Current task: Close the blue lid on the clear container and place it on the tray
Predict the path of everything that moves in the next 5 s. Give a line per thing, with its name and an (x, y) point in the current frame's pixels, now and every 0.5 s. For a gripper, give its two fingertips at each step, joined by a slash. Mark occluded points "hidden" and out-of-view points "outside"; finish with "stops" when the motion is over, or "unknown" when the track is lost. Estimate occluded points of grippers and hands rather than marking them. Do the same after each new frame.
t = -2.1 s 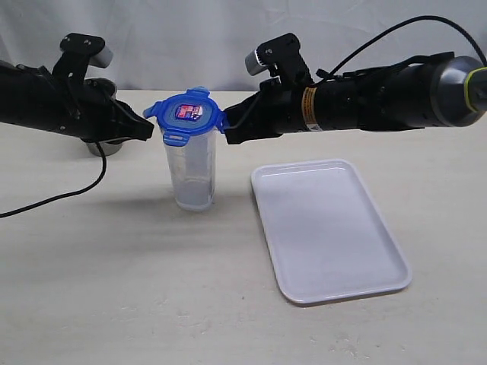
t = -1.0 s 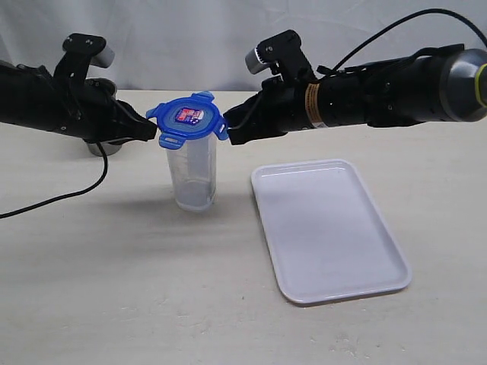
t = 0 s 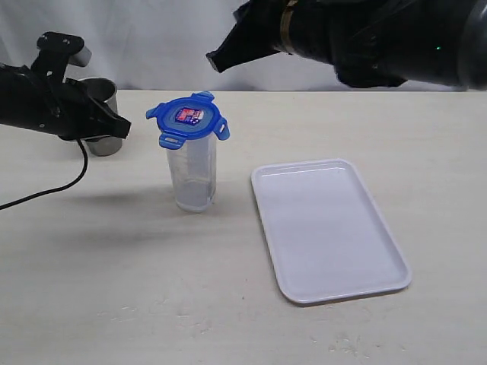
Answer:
left gripper: (126, 136)/(130, 124) (118, 176)/(138, 152) (142, 163)/(145, 155) (146, 170)/(149, 161) (160, 185)/(157, 168) (182, 193)/(163, 159) (188, 198)/(160, 160) (170, 198)/(152, 165) (165, 196)/(159, 164) (193, 188)/(185, 159) (215, 182)/(206, 155)
right gripper: (218, 71)/(208, 56) (274, 70)/(269, 58) (193, 64)/(180, 47) (187, 103)/(166, 88) (185, 116)/(161, 101) stops

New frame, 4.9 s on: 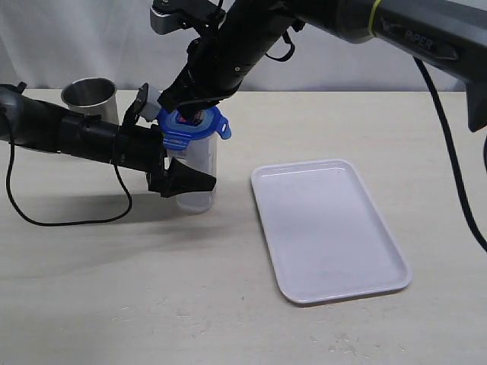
clear plastic container: (193, 164) (193, 164) (193, 165) (194, 167) (196, 164) (197, 154) (195, 134) (194, 127) (190, 132) (184, 139) (179, 146)
blue clip lid: (190, 120) (190, 120) (191, 120) (193, 122) (195, 115) (197, 103) (195, 85) (193, 79) (190, 84) (187, 91) (184, 99)
left gripper: (215, 182)/(205, 155) (216, 181)/(206, 154) (218, 177)/(208, 151) (215, 178)/(206, 151) (216, 175)/(207, 149) (216, 167)/(208, 142) (215, 149)/(208, 126) (214, 144)/(207, 120) (210, 149)/(205, 125) (204, 155)/(200, 131) (199, 160)/(196, 136)
right gripper: (186, 117)/(162, 103) (186, 117)/(162, 103) (186, 117)/(162, 103) (186, 119)/(162, 104) (194, 83)/(173, 60) (203, 63)/(189, 39) (215, 66)/(209, 52) (209, 82)/(205, 50) (204, 92)/(199, 50) (200, 98)/(198, 58) (196, 106)/(197, 67)

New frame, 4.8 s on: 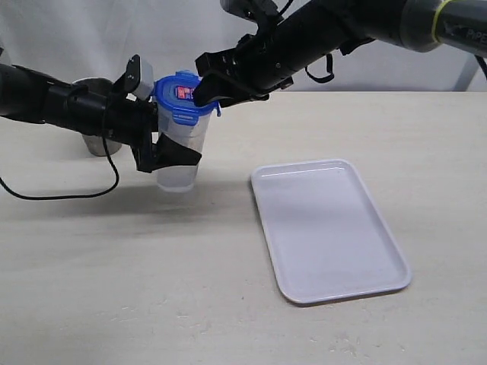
clear plastic container: (180, 144) (177, 148) (177, 149) (175, 145) (176, 141) (200, 137) (199, 132) (195, 138) (190, 147) (187, 149) (190, 146)
blue clip lid: (185, 96) (183, 103) (185, 103) (181, 98) (180, 94) (205, 85) (202, 79) (199, 87) (194, 100) (192, 103) (195, 99)
left gripper: (201, 158)/(197, 135) (196, 163)/(194, 138) (197, 163)/(195, 138) (197, 157)/(194, 134) (199, 151)/(195, 127) (224, 146)/(216, 122) (223, 142)/(216, 118) (221, 146)/(213, 123) (216, 154)/(209, 130) (212, 155)/(206, 131) (215, 150)/(209, 127)
right gripper: (197, 103)/(198, 64) (195, 110)/(196, 72) (196, 112)/(199, 75) (193, 105)/(200, 70) (193, 101)/(200, 72) (192, 94)/(189, 75) (238, 106)/(210, 93) (234, 140)/(204, 117) (224, 158)/(196, 128) (217, 164)/(192, 132) (219, 162)/(193, 130)

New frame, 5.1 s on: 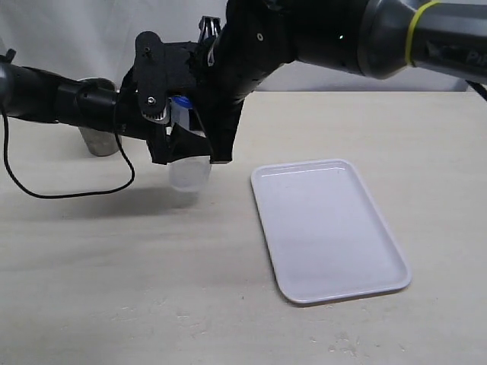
clear plastic container: (192, 144) (195, 134) (194, 144) (197, 139) (199, 134) (196, 137) (189, 143) (182, 142) (179, 138) (181, 141) (184, 145)
blue clip lid: (196, 98) (204, 80) (198, 93) (200, 86) (201, 81) (197, 84) (193, 95) (187, 96) (183, 92) (189, 96) (194, 99)
left gripper: (216, 149)/(210, 125) (221, 140)/(214, 117) (220, 151)/(213, 128) (222, 146)/(215, 122) (224, 141)/(216, 118) (223, 143)/(215, 119) (215, 147)/(208, 123) (208, 143)/(201, 121) (203, 138)/(196, 116) (206, 146)/(200, 123) (208, 152)/(203, 128)
right gripper: (220, 160)/(194, 129) (247, 142)/(226, 113) (253, 155)/(221, 131) (240, 135)/(206, 104) (229, 122)/(195, 86) (231, 145)/(202, 115) (226, 155)/(199, 122) (218, 157)/(194, 123) (208, 153)/(188, 118) (213, 148)/(191, 109) (219, 133)/(199, 97)

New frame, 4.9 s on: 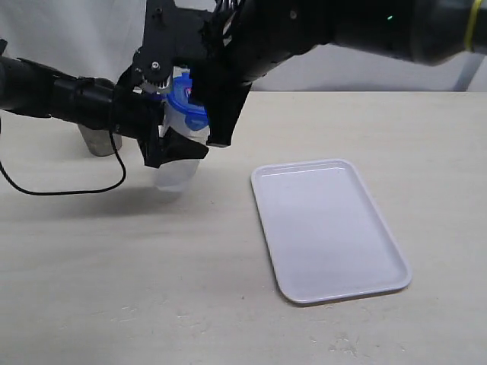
clear plastic container: (183, 144) (187, 145) (187, 146) (183, 144) (182, 142) (183, 148) (177, 155) (171, 164) (169, 171) stops
blue clip lid: (193, 99) (196, 97) (196, 97) (206, 99) (208, 98) (212, 108) (210, 120) (205, 127) (199, 130) (195, 130) (193, 130)
left gripper: (208, 152)/(202, 128) (211, 152)/(205, 128) (211, 153)/(205, 128) (211, 154)/(205, 129) (212, 151)/(205, 127) (213, 159)/(206, 135) (206, 169)/(201, 144) (201, 178)/(195, 152) (199, 184)/(193, 157) stops
right gripper: (217, 144)/(193, 102) (228, 87)/(220, 75) (218, 104)/(210, 93) (226, 117)/(217, 106) (214, 80)/(205, 65) (191, 81)/(183, 49) (161, 81)/(145, 54) (172, 98)/(148, 72) (177, 112)/(151, 81) stops

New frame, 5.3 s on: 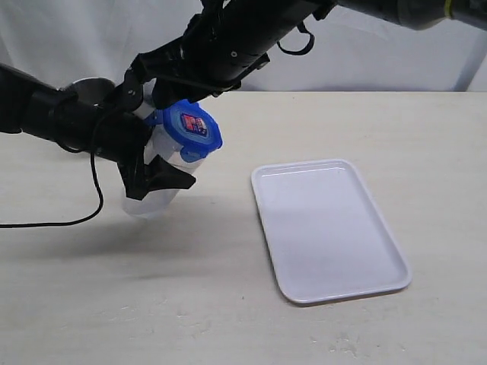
clear plastic container: (167, 170) (168, 172) (166, 175) (168, 174) (180, 170) (193, 178) (194, 185) (192, 186) (187, 188) (180, 191) (174, 193)
blue clip lid: (191, 128) (191, 129) (192, 134) (195, 132) (201, 122) (208, 127) (210, 134) (207, 136) (201, 137) (193, 140) (186, 141)
left gripper: (195, 182)/(189, 154) (195, 183)/(190, 155) (193, 186)/(189, 159) (197, 184)/(191, 157) (210, 175)/(202, 148) (222, 179)/(213, 153) (222, 185)/(214, 159) (219, 187)/(211, 160) (214, 188)/(207, 161) (205, 191)/(199, 165) (197, 195)/(192, 168)
right gripper: (159, 106)/(135, 67) (161, 116)/(140, 80) (174, 123)/(148, 91) (208, 130)/(177, 111) (203, 118)/(173, 97) (210, 124)/(176, 114) (205, 134)/(170, 129) (199, 136)/(163, 133) (194, 136)/(157, 133) (185, 139)/(147, 139) (177, 141)/(139, 144)

